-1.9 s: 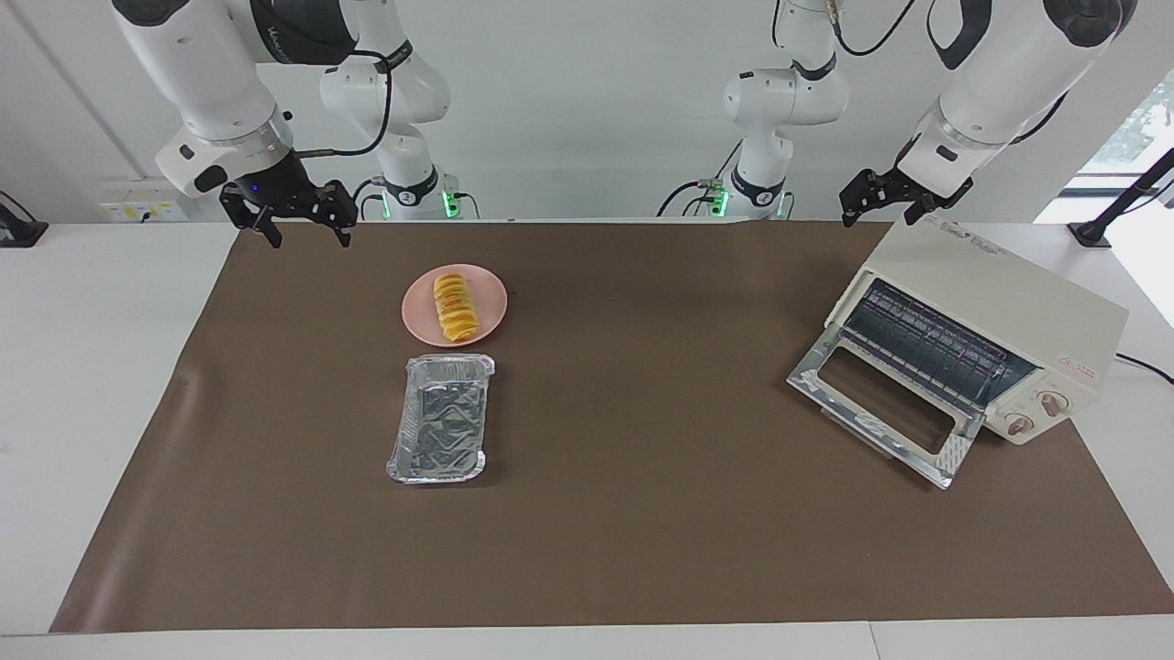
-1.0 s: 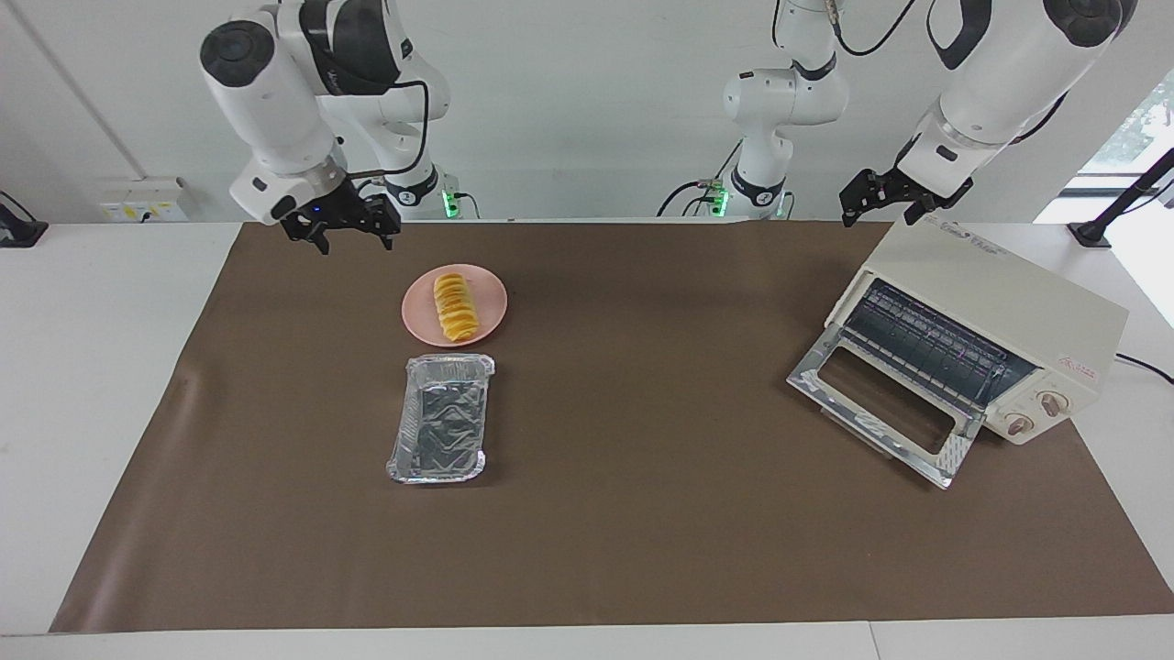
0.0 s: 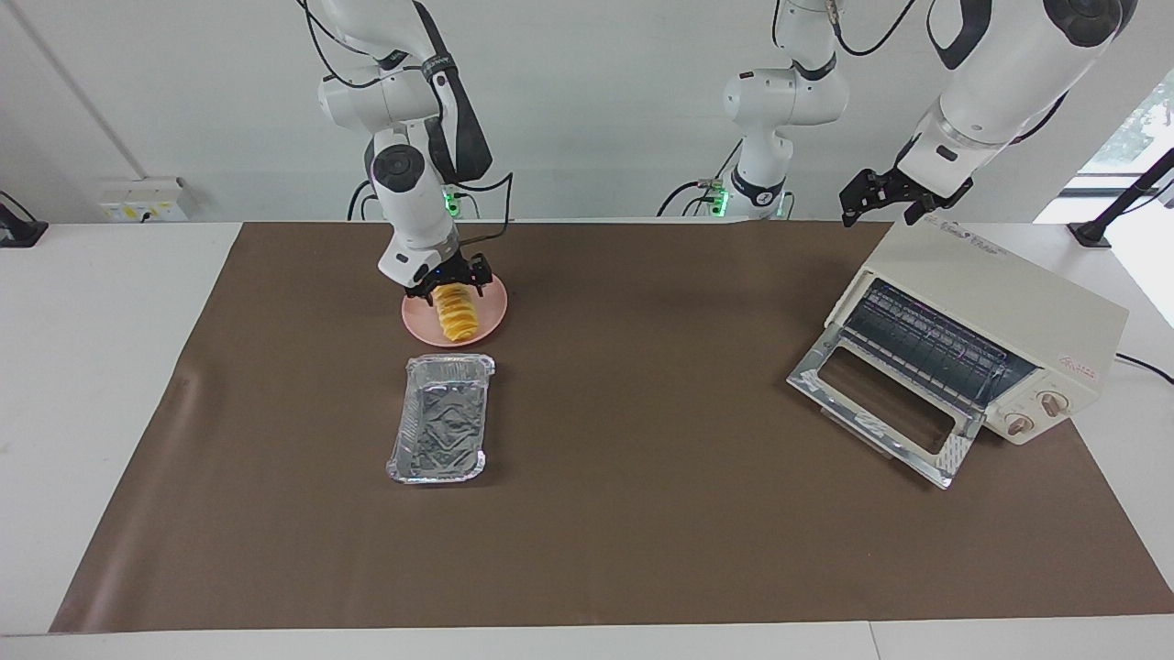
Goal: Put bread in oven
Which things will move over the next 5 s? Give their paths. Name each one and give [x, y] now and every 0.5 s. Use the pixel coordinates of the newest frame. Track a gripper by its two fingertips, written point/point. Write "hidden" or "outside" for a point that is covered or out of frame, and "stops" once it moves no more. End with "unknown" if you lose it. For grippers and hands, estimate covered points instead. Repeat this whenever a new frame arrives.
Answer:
yellow ridged bread loaf: [455, 306] [456, 308] [445, 316] [430, 326] [415, 336] [439, 395] [455, 420] [457, 430] [460, 420] stops
robot's right gripper: [432, 302]/[478, 294] [442, 306]/[482, 299] [457, 304]/[466, 303] [425, 281]/[432, 280] [413, 337]/[421, 337] [440, 405]/[447, 405] [455, 409]/[462, 408] [450, 416]/[467, 415] [408, 403]/[462, 397] [372, 411]/[425, 407] [390, 412]/[423, 411]

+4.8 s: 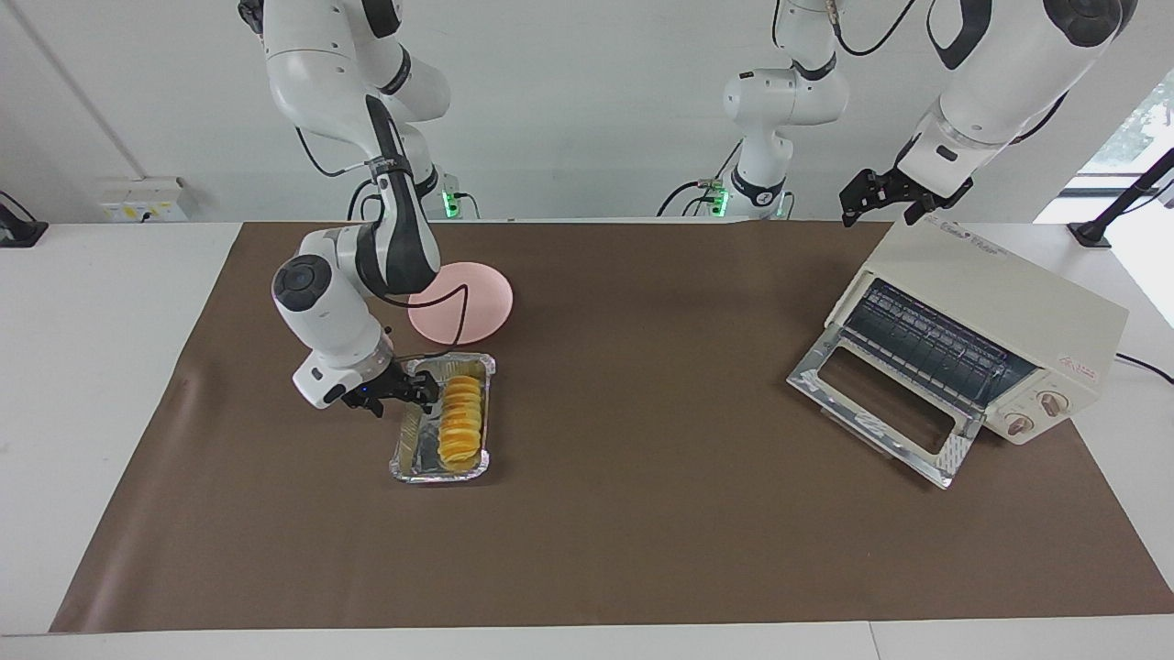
yellow ridged bread loaf: [460, 420] [460, 420] [536, 398] [610, 379] [651, 377] [649, 391] stops
aluminium foil tray: [444, 418] [444, 418] [527, 397] [609, 377] [651, 375] [646, 387] stops
robot's left gripper: [851, 222]/[909, 219] [851, 222]/[909, 219] [851, 222]/[909, 219] [851, 222]/[909, 219] [851, 222]/[909, 219] [851, 222]/[909, 219] [851, 223]/[909, 221] [835, 250]/[898, 252] [688, 337]/[751, 344] [589, 384]/[647, 385] [588, 408]/[635, 405]
robot's right gripper: [380, 412]/[427, 410] [404, 413]/[411, 412] [435, 409]/[436, 409] [568, 369]/[569, 369] [605, 376]/[610, 375] [567, 373]/[612, 369] [456, 323]/[516, 316] [348, 286]/[412, 282] [291, 280]/[355, 279] [279, 279]/[344, 280] [270, 275]/[334, 277]

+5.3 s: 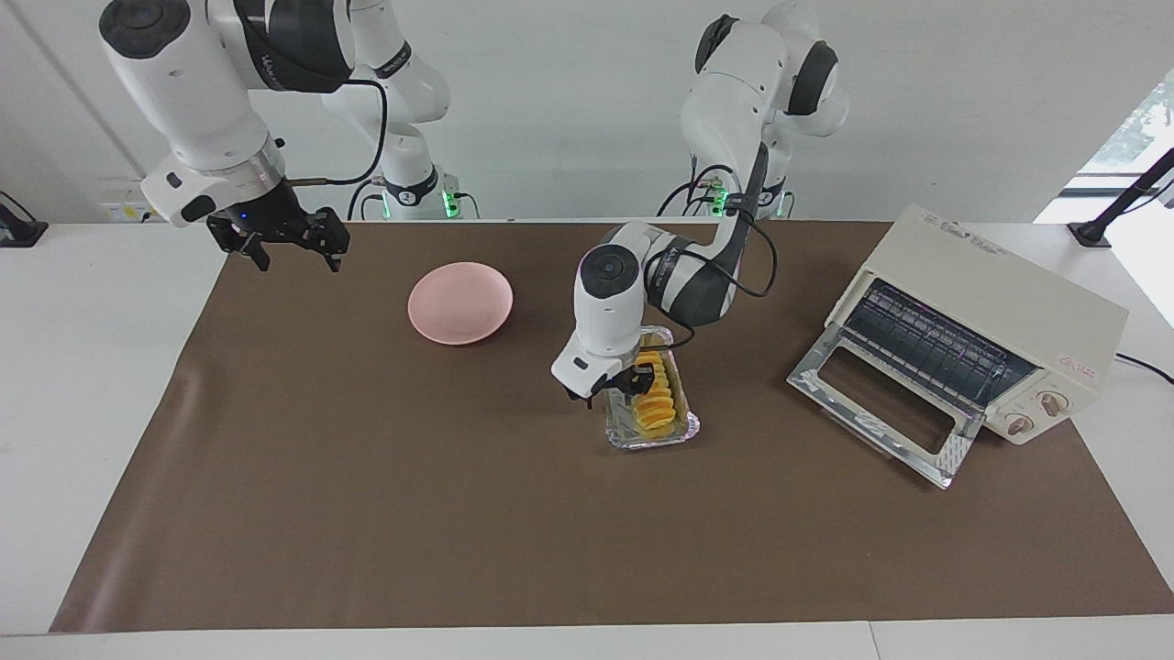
yellow ridged bread loaf: [649, 391] [650, 390] [656, 388] [698, 378] [801, 364] [880, 363] [918, 367] [923, 356] [925, 346] stops
aluminium foil tray: [646, 387] [646, 387] [651, 386] [694, 377] [798, 362] [886, 365] [922, 371] [927, 360] [929, 352] stops
robot's left gripper: [590, 406]/[626, 403] [591, 390]/[618, 389] [606, 388]/[607, 388] [646, 377]/[647, 377] [769, 369]/[770, 368] [855, 384]/[856, 383] [902, 391]/[902, 391] [900, 377]/[901, 377] [900, 370]/[901, 369] [899, 366]/[900, 365] [908, 358]/[909, 358]

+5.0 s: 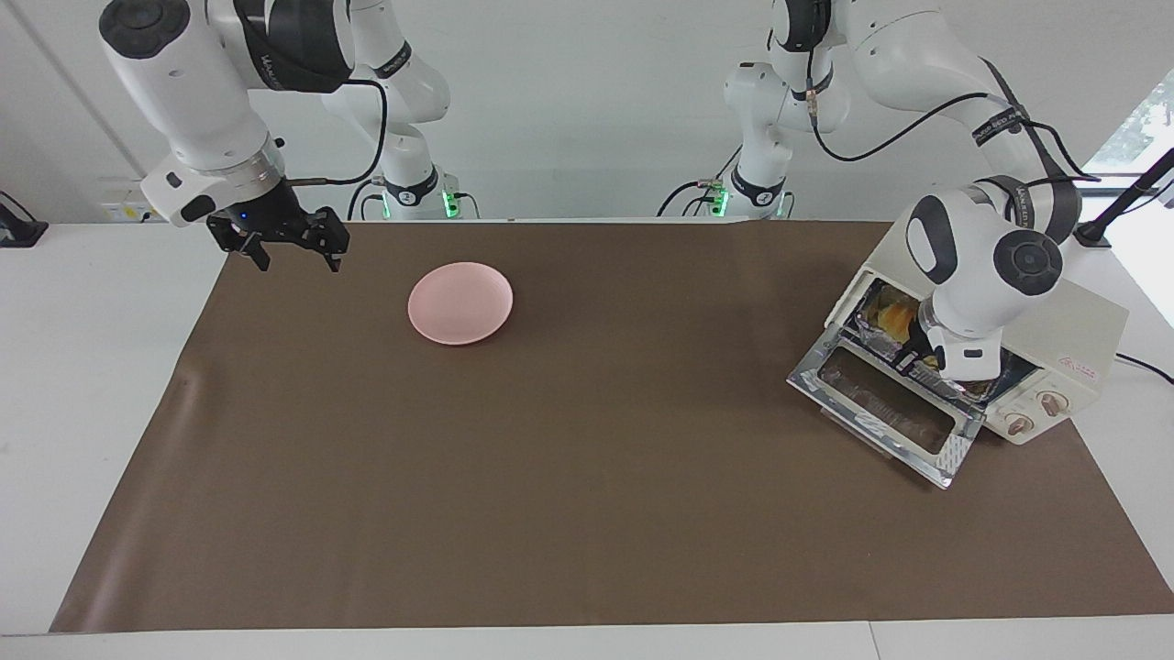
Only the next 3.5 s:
robot's left gripper: [908, 358]/[909, 357] [901, 365]/[916, 353] [899, 384]/[941, 354] [928, 308]/[984, 289] [931, 246]/[990, 238] [912, 226]/[973, 223] [900, 239]/[961, 239] [886, 253]/[948, 254]

